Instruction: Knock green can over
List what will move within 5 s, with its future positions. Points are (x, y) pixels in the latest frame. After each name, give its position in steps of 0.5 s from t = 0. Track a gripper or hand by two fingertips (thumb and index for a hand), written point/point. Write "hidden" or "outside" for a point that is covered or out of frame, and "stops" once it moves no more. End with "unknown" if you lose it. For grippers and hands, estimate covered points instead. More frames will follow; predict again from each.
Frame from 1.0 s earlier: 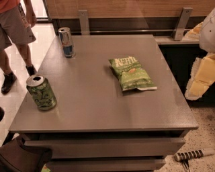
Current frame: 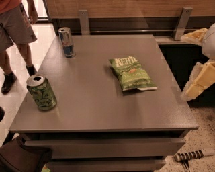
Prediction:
robot gripper: (183, 97)/(181, 38) (167, 101)/(168, 46) (144, 105)/(147, 51) (135, 104)/(141, 49) (125, 105)/(135, 51) (101, 110)/(117, 57) (79, 111)/(97, 60) (63, 113)/(82, 64) (47, 114)/(68, 66) (35, 112)/(54, 70) (30, 103)/(40, 78)
human hand: (31, 21)/(33, 24) outside outside outside outside outside outside (32, 20)/(34, 24) (31, 20)/(33, 24) (27, 23)/(29, 26) (31, 21)/(33, 24)

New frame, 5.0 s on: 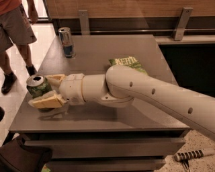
green soda can: (42, 93) (40, 94) (40, 95) (43, 93) (52, 86) (60, 85) (66, 84) (63, 88) (63, 92) stops
robot gripper: (30, 103)/(40, 78) (30, 100)/(37, 81) (29, 100)/(37, 81) (33, 99)/(40, 79) (43, 93)/(49, 74) (52, 92)/(56, 74) (57, 92)/(61, 75) (55, 97)/(59, 80) (56, 102)/(60, 86) (56, 104)/(60, 87) (56, 105)/(59, 88)
human hand: (31, 21)/(33, 24) (30, 21)/(32, 25) (29, 21)/(31, 24) (28, 20)/(30, 24) (29, 22)/(31, 26) (28, 21)/(31, 24) (27, 21)/(30, 24) (30, 20)/(33, 24) (26, 22)/(29, 25) (12, 28)/(14, 31) (2, 33)/(4, 36)

